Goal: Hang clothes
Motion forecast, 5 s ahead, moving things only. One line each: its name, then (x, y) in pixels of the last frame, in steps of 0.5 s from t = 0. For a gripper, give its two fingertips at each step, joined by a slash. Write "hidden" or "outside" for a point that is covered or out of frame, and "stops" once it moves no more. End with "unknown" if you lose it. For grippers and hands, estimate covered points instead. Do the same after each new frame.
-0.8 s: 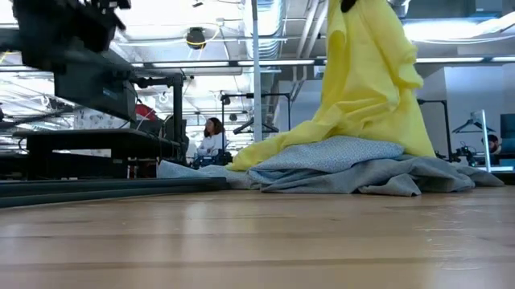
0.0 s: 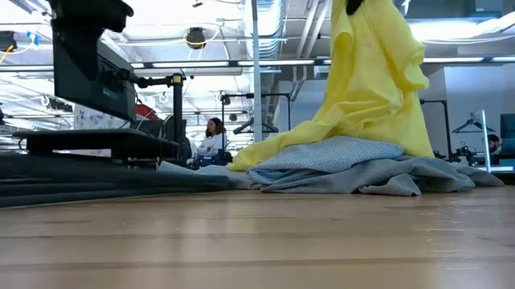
yellow shirt: (365, 96) (369, 114) (371, 120) stops
dark grey hanger: (89, 173) (101, 187) (105, 189) stops
robot's left gripper: (94, 76)/(96, 74) (136, 65)/(137, 61) (138, 62)/(138, 57) (139, 57)/(138, 52) (138, 58)/(139, 53) (144, 34)/(144, 23) (148, 27)/(148, 15) (154, 16)/(151, 3) (138, 78)/(133, 68) (135, 85)/(129, 78) (135, 88)/(130, 83)
robot's right gripper: (349, 15)/(349, 15) (352, 66)/(352, 66) (361, 55)/(367, 62) outside (430, 11)/(429, 15) (416, 36)/(413, 41) (403, 74)/(401, 76) (400, 86)/(399, 89) stops

